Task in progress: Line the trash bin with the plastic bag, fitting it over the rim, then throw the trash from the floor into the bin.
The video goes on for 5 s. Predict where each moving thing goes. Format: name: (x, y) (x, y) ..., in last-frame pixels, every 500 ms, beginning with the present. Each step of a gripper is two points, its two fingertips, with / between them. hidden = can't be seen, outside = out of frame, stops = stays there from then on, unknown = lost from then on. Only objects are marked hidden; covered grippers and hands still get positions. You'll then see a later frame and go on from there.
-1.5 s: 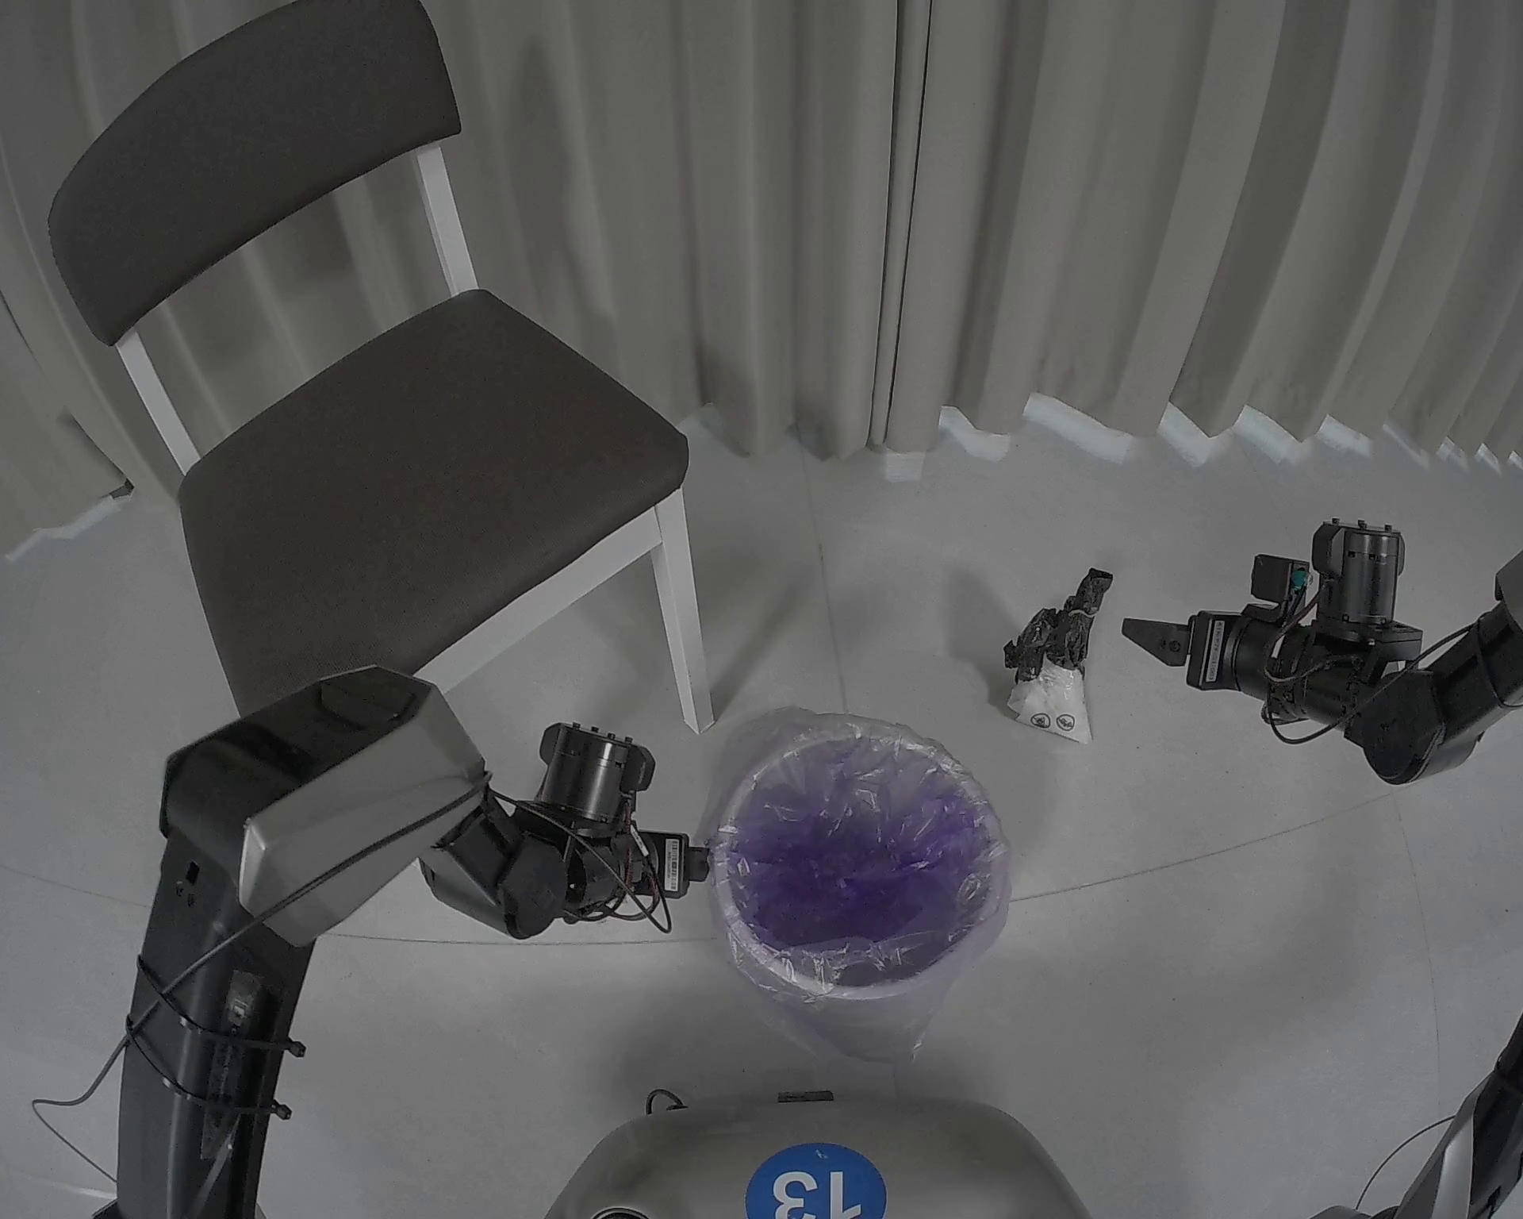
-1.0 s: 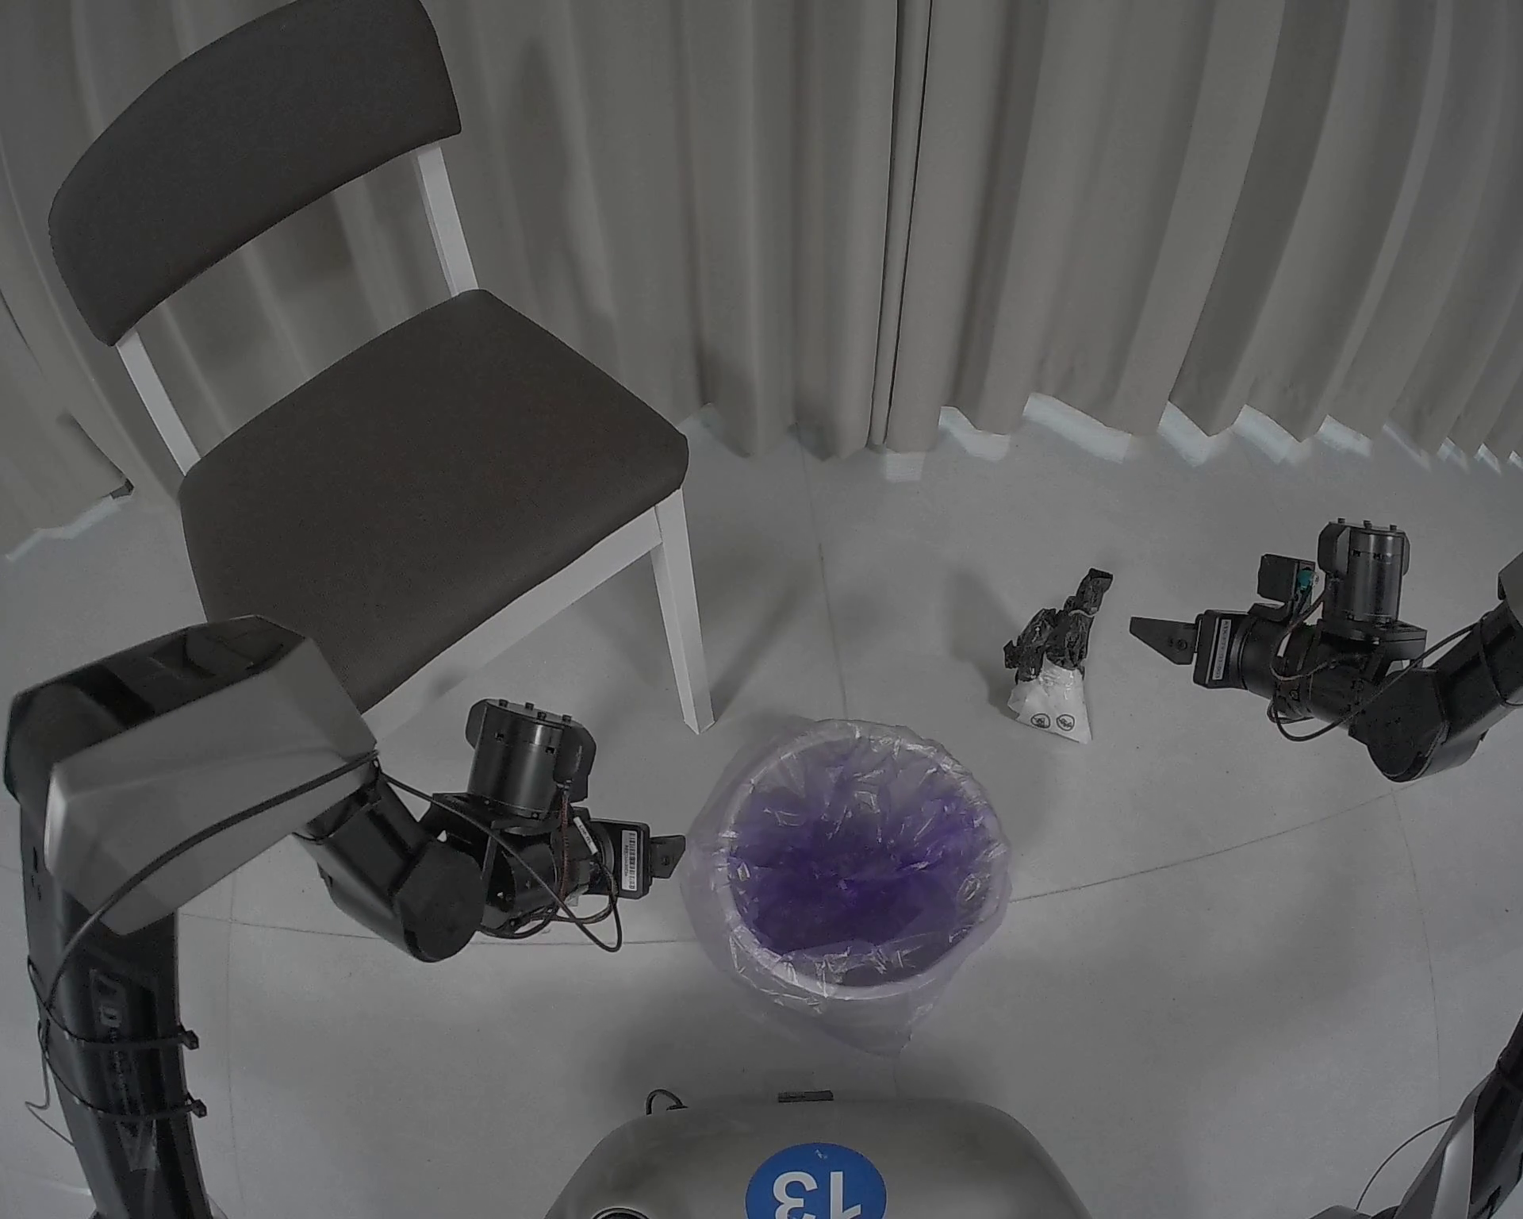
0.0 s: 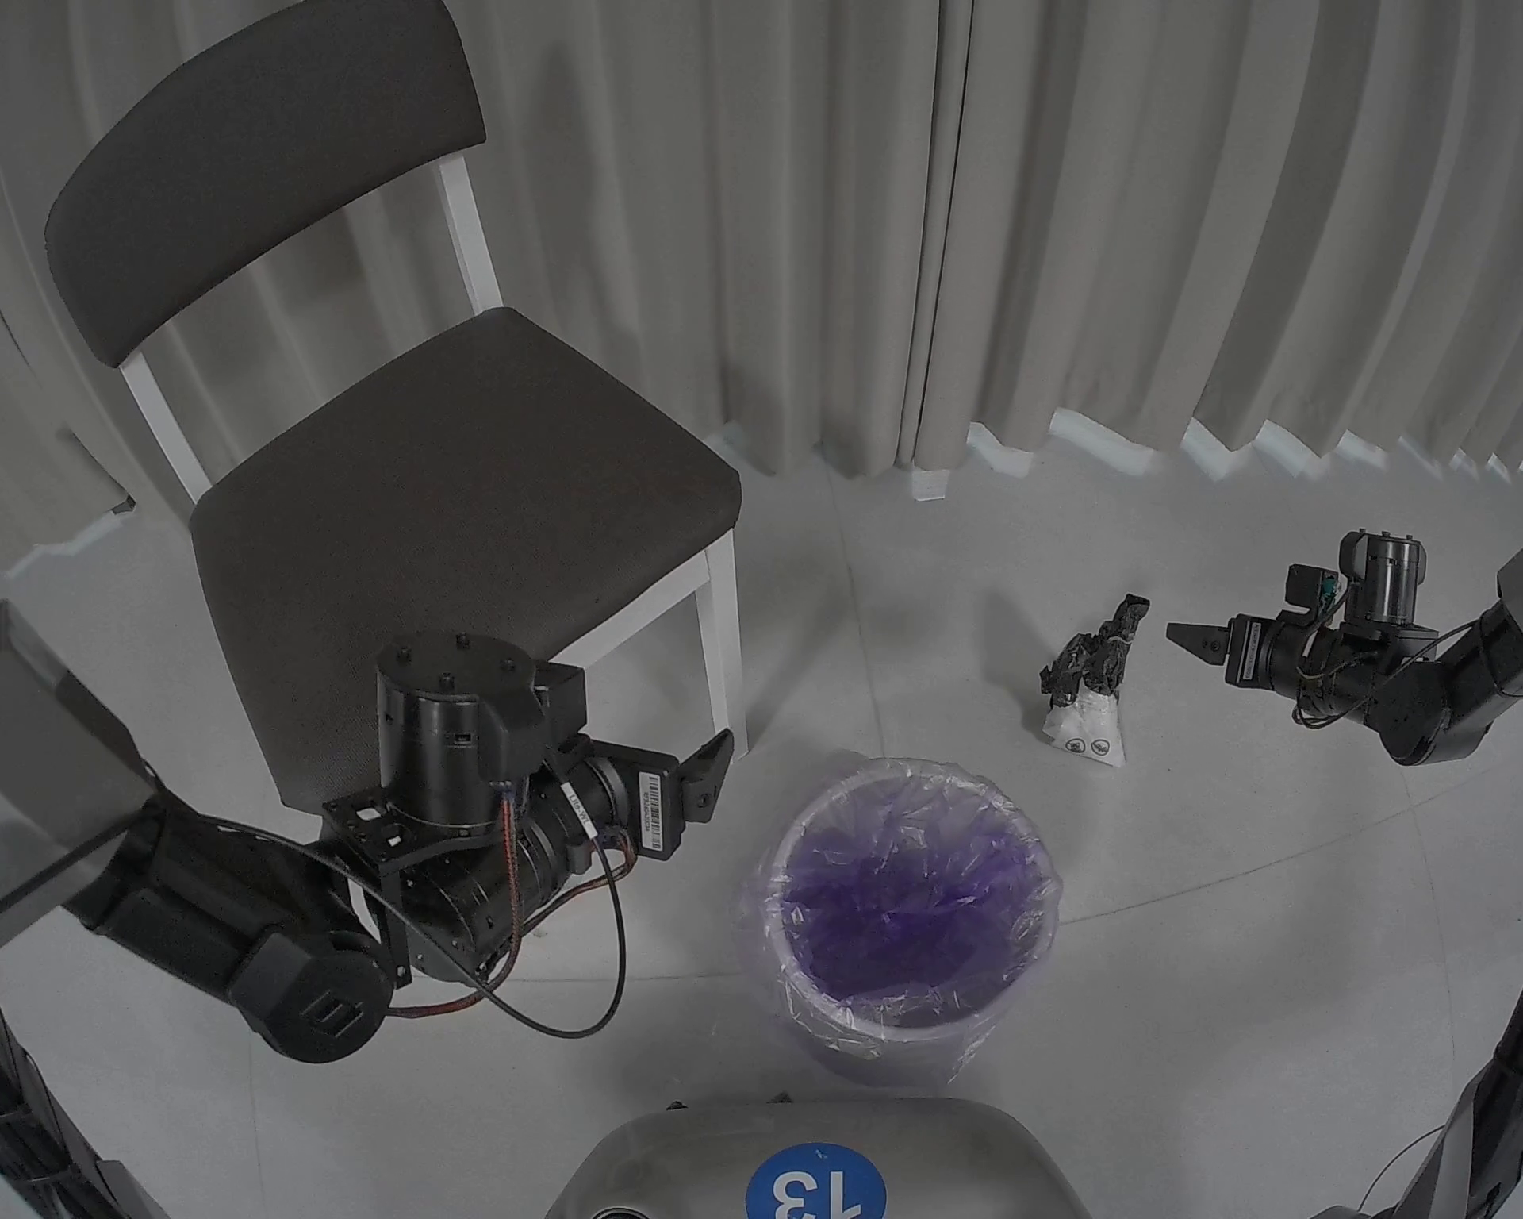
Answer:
white round trash bin: (909, 912) (911, 915) (913, 917) (907, 920) (892, 923) (882, 927) (871, 931) (855, 935) (839, 939) (834, 950) (837, 967)
translucent purple plastic bag: (904, 917) (906, 919) (908, 922) (903, 925) (887, 927) (878, 931) (866, 935) (850, 938) (834, 942) (831, 952) (836, 968)
crumpled black and white trash: (1090, 688) (1092, 690) (1094, 692) (1090, 693) (1078, 693) (1072, 696) (1066, 699) (1057, 701) (1048, 704) (1045, 712) (1047, 724)
robot's left gripper: (582, 716)/(730, 747) (598, 678)/(761, 701) (624, 676)/(784, 697) (561, 707)/(713, 722) (556, 708)/(706, 722) (573, 709)/(728, 724) (539, 717)/(689, 725) (553, 719)/(703, 729) (515, 671)/(665, 670) (518, 647)/(673, 623) (538, 592)/(694, 563)
robot's right gripper: (1173, 636)/(1244, 646) (1172, 641)/(1242, 652) (1172, 643)/(1243, 654) (1172, 647)/(1242, 658) (1172, 646)/(1243, 657) (1175, 646)/(1245, 657) (1178, 647)/(1249, 658) (1182, 650)/(1252, 662) (1170, 651)/(1240, 665) (1110, 579)/(1182, 607) (1117, 590)/(1186, 623)

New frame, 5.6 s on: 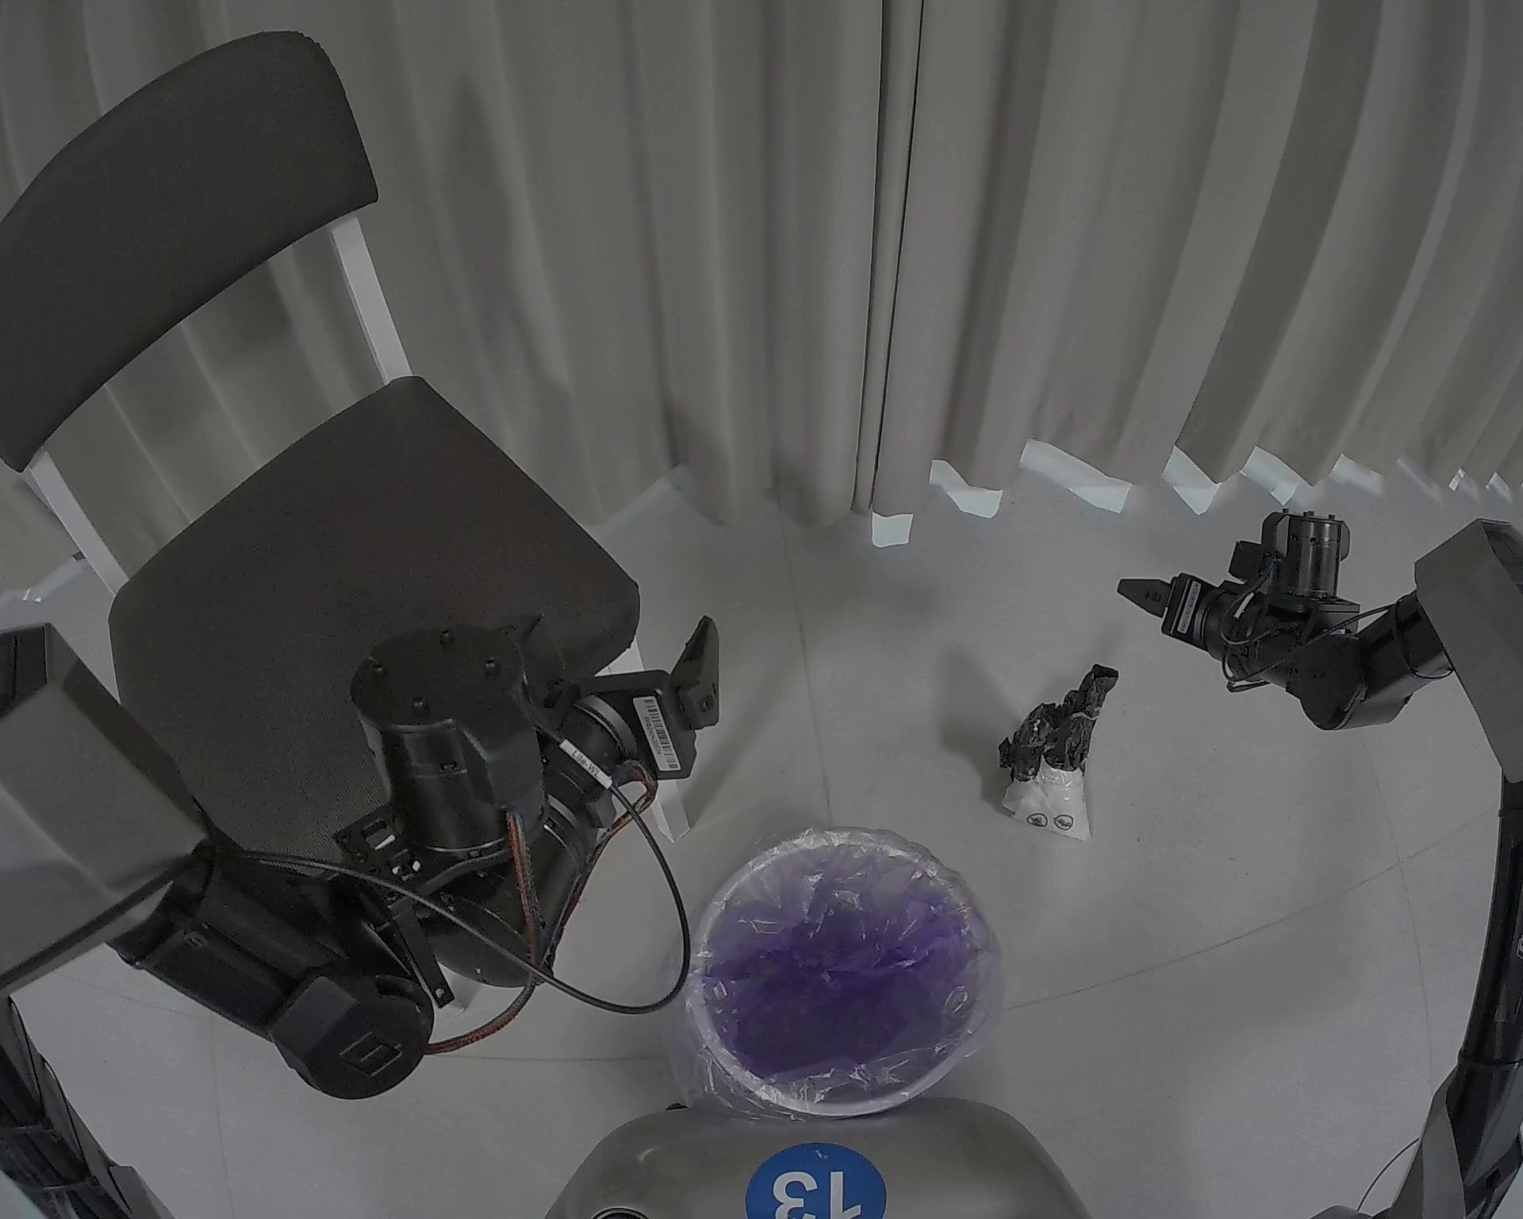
white round trash bin: (838, 974) (838, 974) (838, 974) (838, 974) (838, 974) (838, 974) (838, 974) (838, 974) (838, 965) (837, 922) (835, 873)
translucent purple plastic bag: (838, 974) (838, 974) (838, 974) (838, 974) (838, 974) (838, 974) (838, 974) (838, 974) (836, 966) (832, 926) (830, 881)
crumpled black and white trash: (1052, 759) (1052, 759) (1052, 759) (1052, 760) (1052, 762) (1052, 764) (1077, 708) (1109, 638) (1112, 580) (1074, 597) (1004, 652)
robot's left gripper: (555, 654)/(710, 640) (547, 671)/(708, 660) (556, 669)/(722, 660) (566, 661)/(736, 655) (565, 669)/(738, 676) (563, 673)/(735, 682) (532, 661)/(699, 664) (472, 613)/(637, 617) (334, 548)/(491, 550) (266, 500)/(424, 491) (266, 486)/(427, 474)
robot's right gripper: (1122, 593)/(1192, 625) (1115, 609)/(1183, 639) (1083, 657)/(1151, 683) (1059, 669)/(1125, 699) (1048, 690)/(1112, 720) (1076, 722)/(1080, 724) (1080, 710)/(1083, 711) (1131, 590)/(1135, 592) (1130, 524)/(1133, 526) (1110, 538)/(1114, 540) (1031, 609)/(1036, 611)

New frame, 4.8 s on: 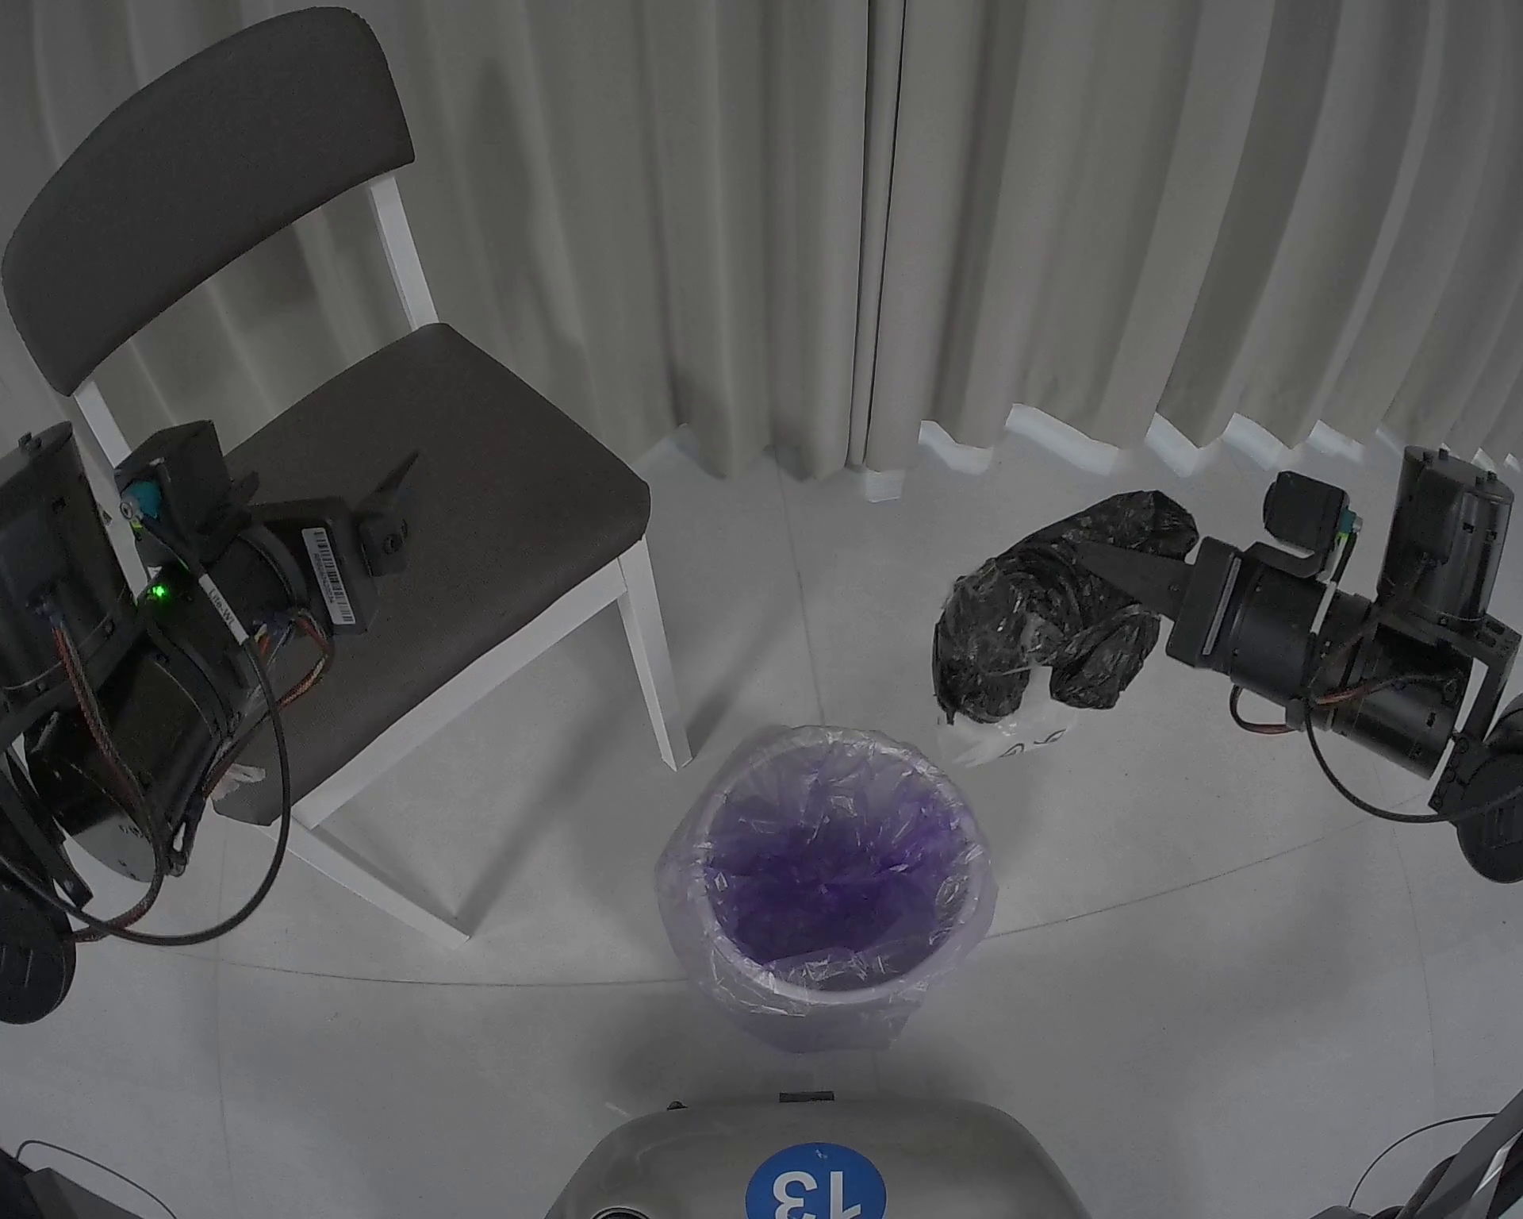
crumpled black and white trash: (1047, 621) (940, 698) (884, 779) (861, 864) (854, 895) (858, 892) (861, 879) (858, 880) (861, 864) (854, 871) (816, 886)
robot's left gripper: (263, 485)/(423, 473) (278, 491)/(442, 481) (254, 510)/(415, 501) (230, 509)/(390, 498) (211, 519)/(371, 511) (205, 545)/(362, 543) (187, 563)/(341, 563) (175, 561)/(328, 560) (167, 555)/(319, 554) (163, 557)/(313, 556) (154, 557)/(304, 556)
robot's right gripper: (1072, 569)/(1076, 570) (955, 663)/(959, 663) (865, 765)/(870, 765) (848, 856)/(853, 856) (822, 831)/(827, 831) (861, 850)/(866, 849) (865, 831)/(870, 829) (861, 840)/(866, 838) (825, 864)/(913, 813) (815, 893)/(900, 823) (800, 885)/(881, 804)

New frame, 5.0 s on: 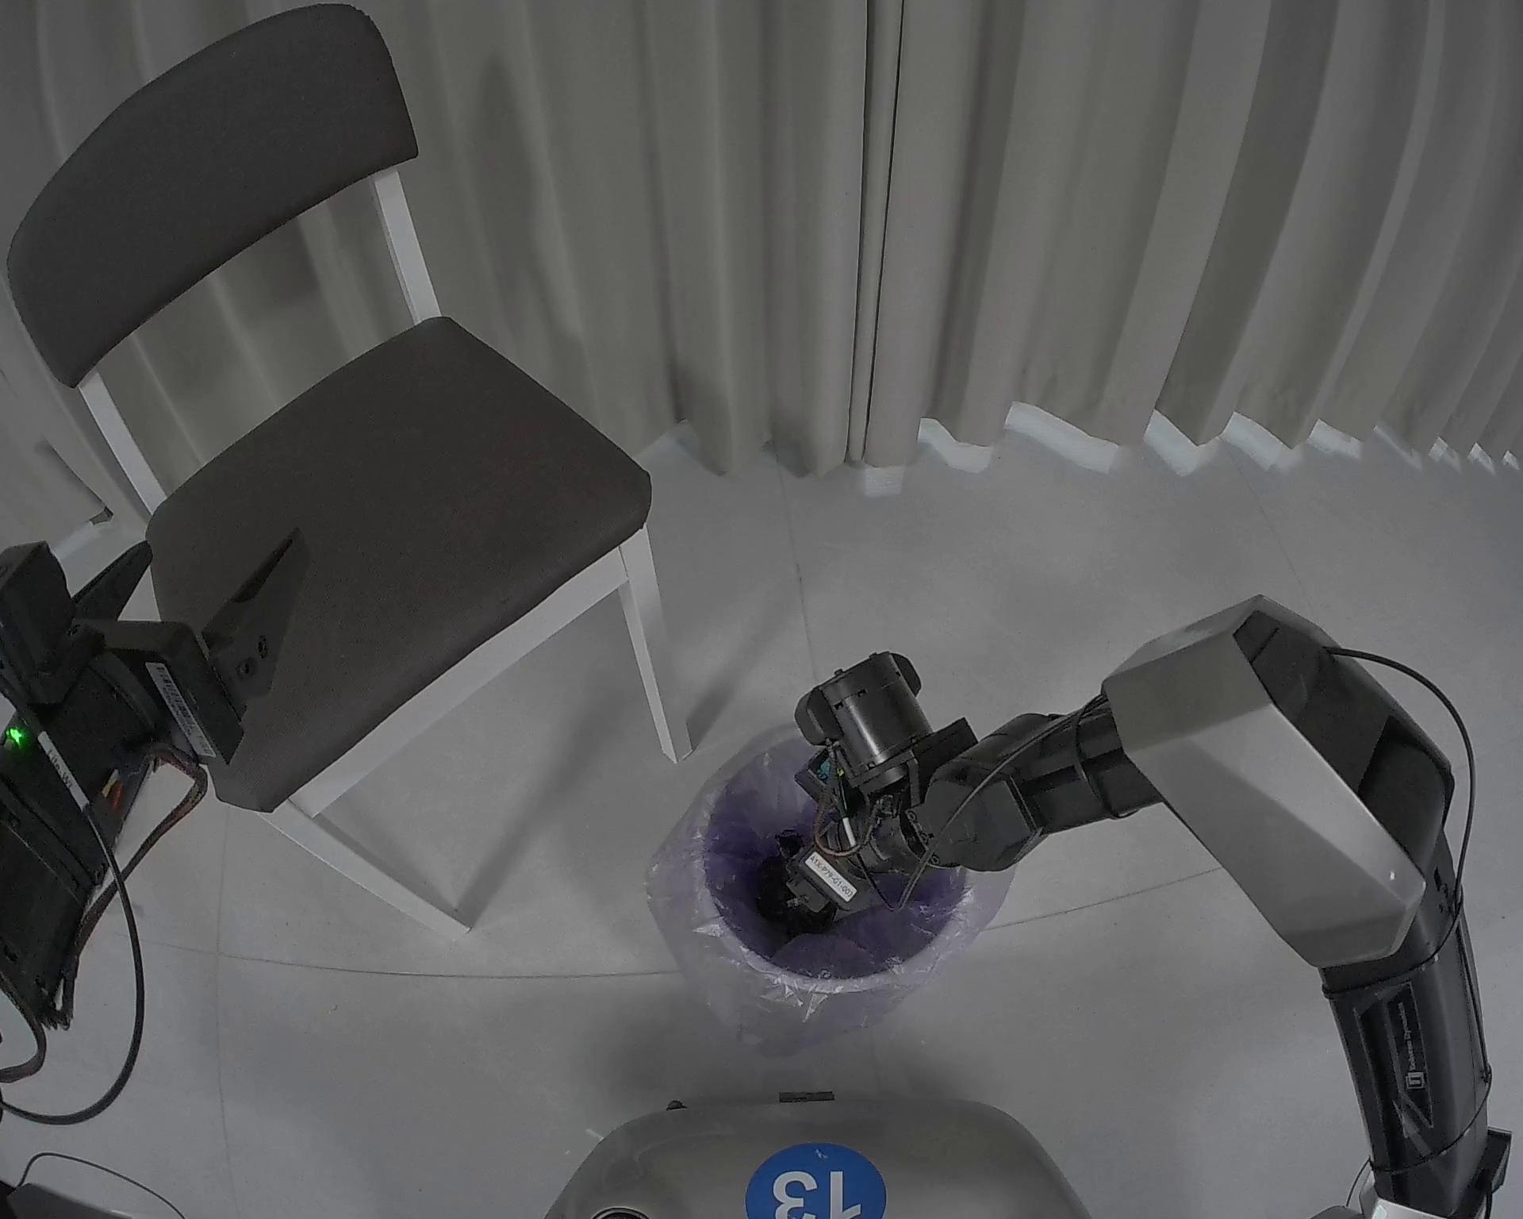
robot's left gripper: (154, 557)/(304, 556) (156, 557)/(306, 557) (262, 579)/(426, 580) (376, 611)/(541, 637) (438, 754)/(592, 801) (567, 877)/(702, 916) (552, 831)/(689, 869) (381, 548)/(535, 545) (106, 524)/(235, 504) outside outside
robot's right gripper: (800, 885)/(881, 804) (801, 813)/(902, 773) (924, 766)/(1026, 741) (1134, 689)/(1228, 678) (1218, 645)/(1311, 644) (1181, 734)/(1273, 723) (1086, 775)/(1173, 760) (1113, 710)/(1210, 695) (1262, 537)/(1357, 539) outside outside

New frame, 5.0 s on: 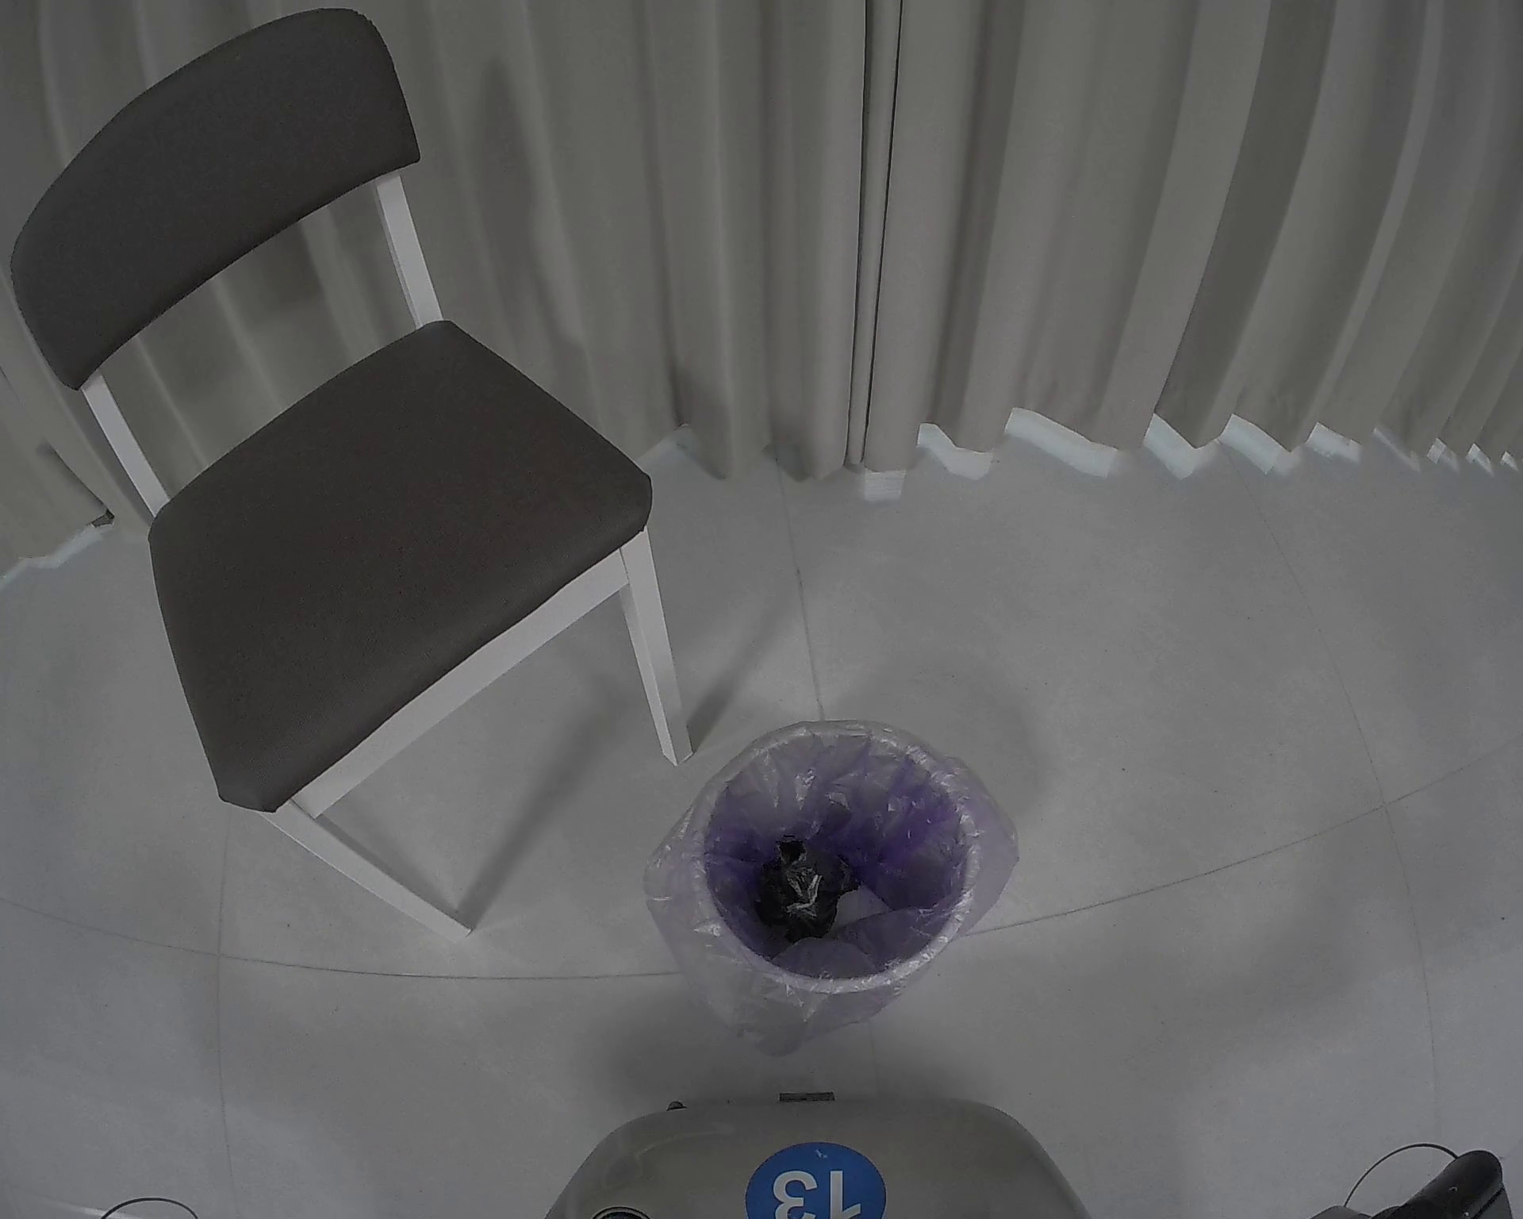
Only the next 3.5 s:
robot's left gripper: outside outside outside/(30, 986) (51, 1016)/(143, 1042) (84, 1023)/(195, 1084) stops
robot's right gripper: outside outside outside (1467, 990)/outside (1440, 1024)/(1506, 964) (1435, 1029)/(1514, 954) (1428, 1031)/(1514, 962) (1430, 1028)/(1514, 967)

